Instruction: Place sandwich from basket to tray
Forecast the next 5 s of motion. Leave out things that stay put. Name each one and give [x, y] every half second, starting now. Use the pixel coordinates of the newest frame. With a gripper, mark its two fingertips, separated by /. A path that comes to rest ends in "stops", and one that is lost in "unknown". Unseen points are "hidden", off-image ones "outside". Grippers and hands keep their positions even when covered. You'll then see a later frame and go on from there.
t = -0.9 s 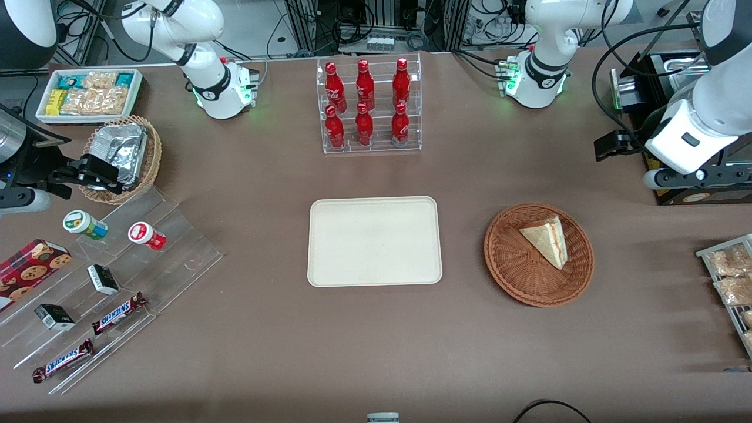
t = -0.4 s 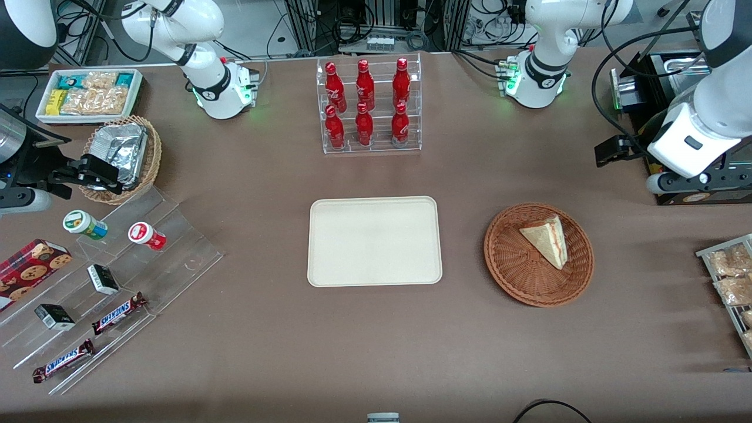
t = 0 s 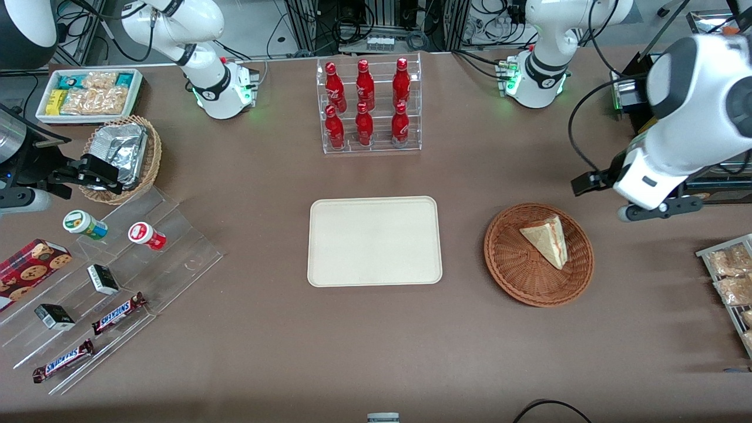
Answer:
triangular sandwich: [548, 240] [548, 240] [548, 240] [548, 240] [548, 240] [552, 238] [546, 235] [526, 231] [500, 229] [465, 231] [435, 235]
gripper: [579, 191]/[620, 184] [560, 219]/[593, 206] [545, 236]/[570, 219] [540, 233]/[566, 217] [543, 231]/[559, 219] [548, 228]/[553, 224] [562, 216]/[566, 214] [544, 208]/[549, 207] [503, 206]/[508, 205] [467, 206]/[472, 206] [436, 213]/[441, 213]

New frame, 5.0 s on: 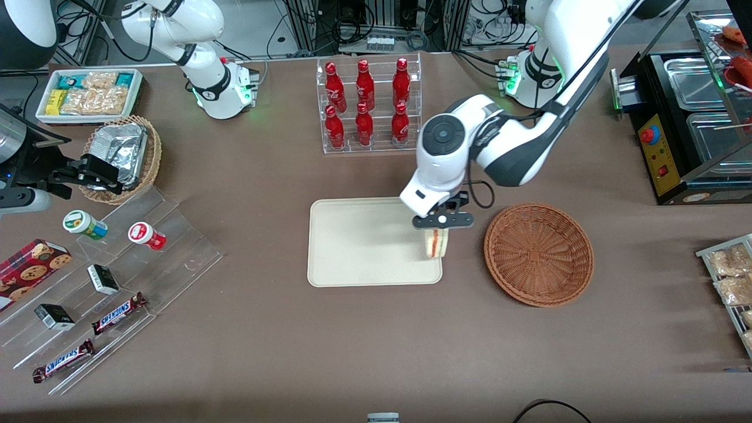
triangular sandwich: [436, 235] [418, 238] [410, 239] [403, 240] stops
gripper: [438, 212]/[442, 212] [417, 218]/[421, 217] [406, 219]/[411, 219] [402, 220]/[406, 220] [403, 227]/[408, 227] [396, 228]/[411, 227] [388, 231]/[420, 227] [393, 237]/[426, 230] [421, 222]/[460, 214] [497, 205]/[542, 201] [584, 184]/[634, 182]

